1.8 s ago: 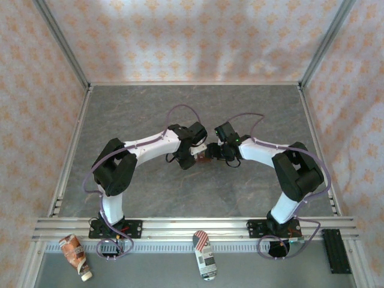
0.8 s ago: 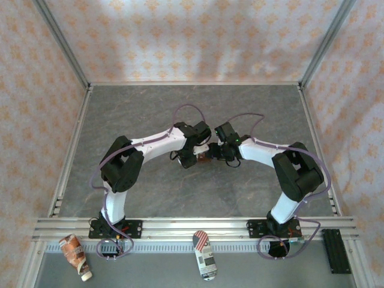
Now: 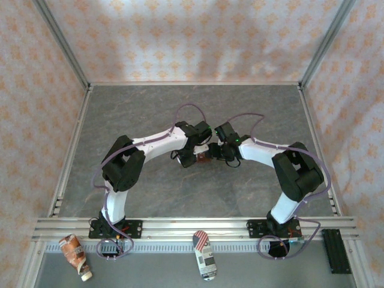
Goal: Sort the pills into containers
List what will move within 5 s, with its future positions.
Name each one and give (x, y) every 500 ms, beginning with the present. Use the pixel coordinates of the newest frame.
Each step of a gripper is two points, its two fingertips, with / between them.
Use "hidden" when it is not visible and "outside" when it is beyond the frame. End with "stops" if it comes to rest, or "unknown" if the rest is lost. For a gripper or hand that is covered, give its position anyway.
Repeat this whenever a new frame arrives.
robot's right gripper: (208, 154)/(220, 155) (208, 154)/(220, 155) (208, 154)/(220, 155) (209, 155)/(221, 156) (210, 154)/(222, 156) (210, 154)/(222, 156) (211, 154)/(222, 156) (212, 152)/(224, 154) (216, 151)/(227, 154) (213, 151)/(224, 154) (212, 154)/(223, 156)

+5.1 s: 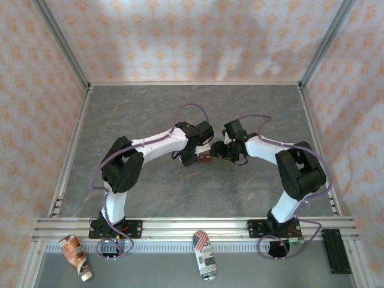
white pill bottle: (189, 156) (189, 157) (188, 159) (188, 159) hidden hidden hidden (186, 159) (190, 140) (192, 132) (193, 132)
robot's left gripper: (183, 153)/(187, 161) (184, 153)/(187, 161) (183, 156)/(186, 164) (182, 156)/(185, 164) (181, 157)/(185, 165) (181, 157)/(185, 165) (178, 158)/(184, 165) (183, 154)/(189, 159) (190, 134)/(197, 140) (195, 128)/(202, 135) (195, 128)/(202, 136)
robot's right gripper: (212, 154)/(223, 156) (212, 154)/(223, 156) (212, 154)/(223, 156) (212, 154)/(223, 156) (212, 154)/(223, 156) (212, 154)/(223, 156) (212, 152)/(223, 155) (215, 143)/(227, 146) (228, 126)/(244, 129) (242, 131)/(257, 135) (238, 139)/(252, 143)

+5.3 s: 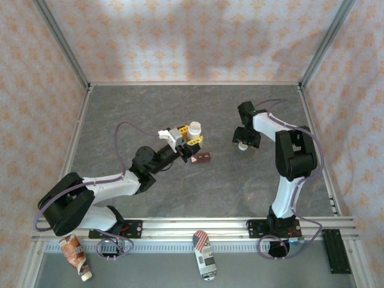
white pill bottle: (193, 132) (194, 133) (195, 135) (199, 139) (203, 138) (207, 137) (208, 137) (208, 138) (207, 139) (205, 140) (203, 136)
white bottle cap: (243, 145) (242, 144) (242, 142) (235, 131) (226, 121) (216, 129) (214, 129) (213, 130) (211, 132) (209, 133) (207, 129)
robot's left gripper: (195, 128)/(202, 136) (195, 128)/(202, 136) (196, 129)/(202, 137) (199, 137)/(205, 144) (203, 135)/(209, 142) (209, 133)/(214, 140) (210, 132)/(215, 140) (210, 134)/(215, 141) (207, 136)/(212, 143) (203, 134)/(209, 141) (201, 127)/(208, 133)
robot's right gripper: (238, 142)/(251, 146) (238, 144)/(250, 147) (240, 144)/(247, 146) (232, 124)/(239, 125) (223, 118)/(230, 119) (214, 128)/(220, 128) (212, 129)/(218, 129) (210, 132)/(216, 132) (208, 135)/(214, 135) (205, 132)/(212, 134) (202, 125)/(218, 129)

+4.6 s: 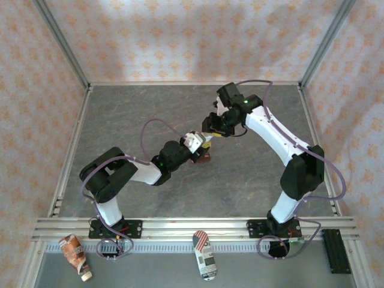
white pill bottle: (205, 140) (203, 135) (203, 133) (205, 136) (205, 137) (203, 137) (201, 137) (200, 130) (201, 129) (205, 133) (205, 134)
white bottle cap: (209, 133) (207, 128) (206, 127) (208, 129) (208, 130) (206, 131) (204, 131) (203, 124) (204, 123) (208, 127) (208, 128)
robot's left gripper: (203, 134)/(209, 141) (201, 126)/(207, 133) (205, 131)/(210, 138) (208, 132)/(212, 140) (208, 133)/(212, 140) (207, 133)/(211, 140) (201, 133)/(207, 139) (201, 125)/(208, 131) (205, 129)/(209, 135) (210, 130)/(213, 137) (210, 131)/(213, 137)
robot's right gripper: (204, 132)/(212, 134) (205, 121)/(221, 126) (208, 118)/(222, 116) (203, 126)/(217, 122) (205, 129)/(216, 126) (205, 129)/(211, 128) (201, 128)/(208, 129) (201, 118)/(213, 122) (210, 111)/(226, 112) (204, 125)/(218, 123) (204, 127)/(213, 125)

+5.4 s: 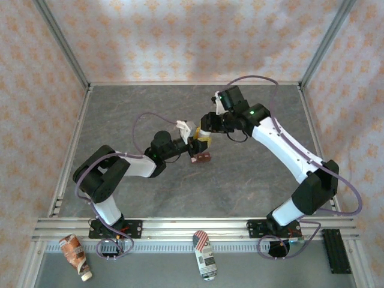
white pill bottle: (203, 135) (203, 134) (202, 129) (201, 127) (202, 129) (203, 130) (202, 129) (201, 128) (201, 128) stops
white bottle cap: (206, 129) (206, 128) (204, 123) (203, 121) (204, 123) (205, 124) (204, 123) (204, 122) (203, 122) stops
robot's left gripper: (206, 131)/(211, 137) (202, 128)/(209, 133) (204, 123)/(210, 129) (206, 128)/(209, 134) (208, 129)/(211, 136) (206, 128)/(209, 134) (198, 129)/(205, 134) (200, 125)/(207, 131) (202, 125)/(206, 132) stops
robot's right gripper: (203, 126)/(210, 127) (200, 122)/(210, 125) (208, 107)/(225, 110) (203, 120)/(218, 118) (201, 122)/(212, 120) (200, 121)/(207, 121) (195, 122)/(204, 125) (209, 103)/(224, 110) (202, 116)/(217, 115) (198, 122)/(210, 120) (197, 121)/(204, 121)

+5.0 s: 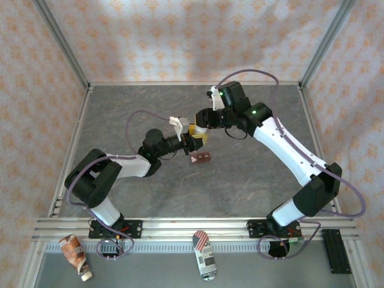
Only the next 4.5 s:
robot's left gripper: (203, 128)/(207, 135) (199, 130)/(206, 135) (198, 125)/(205, 131) (205, 129)/(208, 136) (206, 131)/(209, 138) (204, 131)/(208, 138) (197, 133)/(204, 139) (198, 126)/(204, 133) (206, 126)/(208, 133) (207, 128)/(209, 135)
robot's right gripper: (197, 121)/(204, 121) (197, 119)/(204, 121) (210, 105)/(224, 110) (201, 117)/(216, 114) (200, 125)/(210, 122) (198, 126)/(205, 124) (195, 127)/(202, 127) (204, 112)/(219, 115) (201, 121)/(216, 115) (196, 126)/(207, 120)

